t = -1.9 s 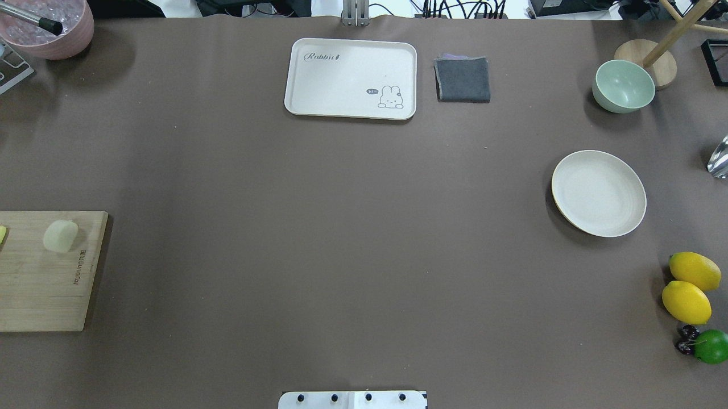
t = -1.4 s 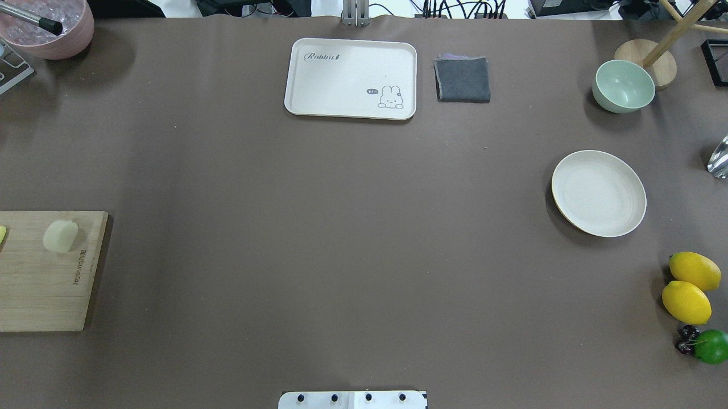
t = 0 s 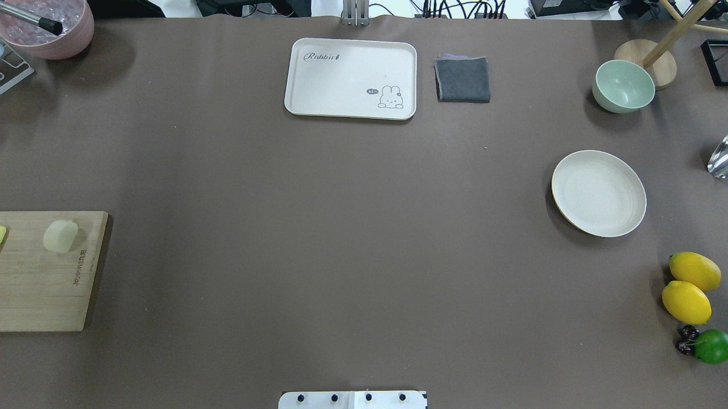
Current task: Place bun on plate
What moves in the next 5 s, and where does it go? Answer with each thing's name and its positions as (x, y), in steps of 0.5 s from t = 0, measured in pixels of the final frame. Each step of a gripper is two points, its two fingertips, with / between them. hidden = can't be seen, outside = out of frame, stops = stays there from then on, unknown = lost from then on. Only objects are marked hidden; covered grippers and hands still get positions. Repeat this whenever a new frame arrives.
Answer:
robot's right gripper: outside outside outside outside outside outside outside (657, 145)/(700, 144) (616, 168)/(655, 168) (619, 181)/(655, 181) (617, 188)/(649, 187)

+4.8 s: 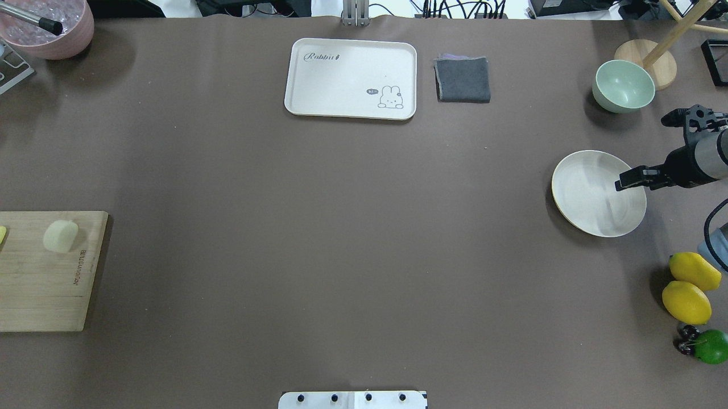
round cream plate: (598, 193) (589, 192) (578, 189) (540, 169) (454, 163) (378, 187) (343, 207) (342, 214) (341, 221) stops
robot's left gripper: outside outside outside outside outside outside outside outside/(38, 149) (11, 186)/(53, 182) (18, 217)/(62, 218) (18, 224)/(62, 230)
robot's right gripper: (618, 186)/(652, 185) (621, 190)/(635, 190) (620, 186)/(622, 186) (592, 166)/(593, 166) (499, 167)/(501, 168) (419, 192)/(421, 192) (389, 215)/(390, 216) (388, 224)/(390, 224) (377, 225)/(397, 228) (378, 200)/(419, 209) (407, 179)/(448, 191)

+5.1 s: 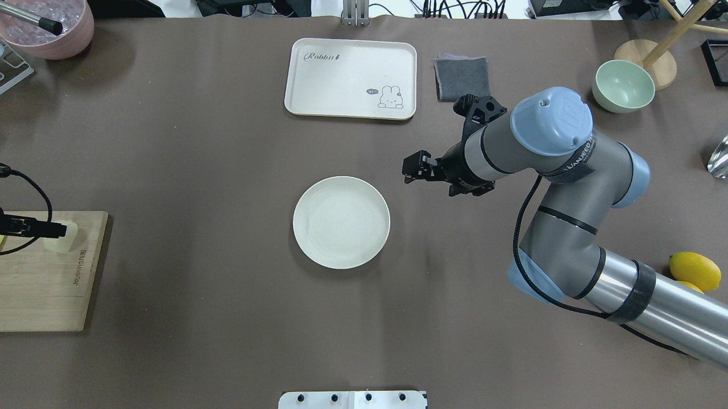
pale steamed bun: (60, 235) (60, 235) (60, 235) (60, 235) (61, 235) (64, 232) (86, 199) (109, 166) (214, 166) (290, 190) hidden
robot's left gripper: (20, 224)/(63, 230) (35, 224)/(74, 230) (43, 227)/(74, 233) (45, 230)/(73, 235) (52, 232)/(67, 235) (54, 231)/(65, 234) (52, 220)/(64, 221) (96, 166)/(109, 167) (208, 153)/(222, 153) (302, 193)/(315, 191) (334, 219)/(347, 217)
robot's right gripper: (408, 179)/(449, 190) (416, 172)/(456, 185) (440, 166)/(480, 177) (504, 155)/(546, 159) (571, 151)/(613, 151) (646, 150)/(687, 147) outside outside outside outside outside

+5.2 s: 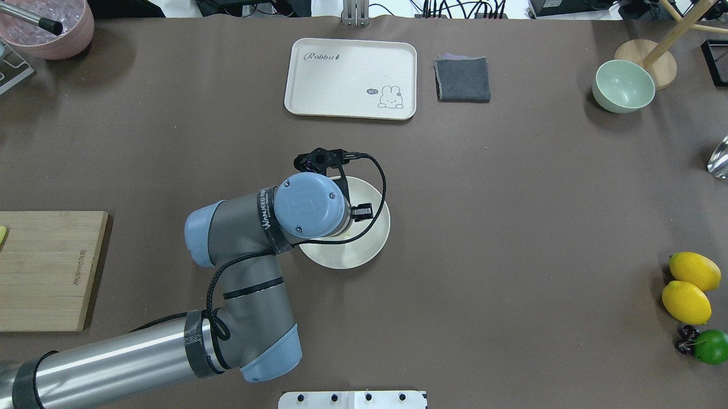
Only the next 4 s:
robot's left gripper: (335, 223)/(347, 222) (329, 227)/(350, 225) (304, 198)/(349, 193) (172, 102)/(221, 107) outside/(39, 57) outside outside outside outside

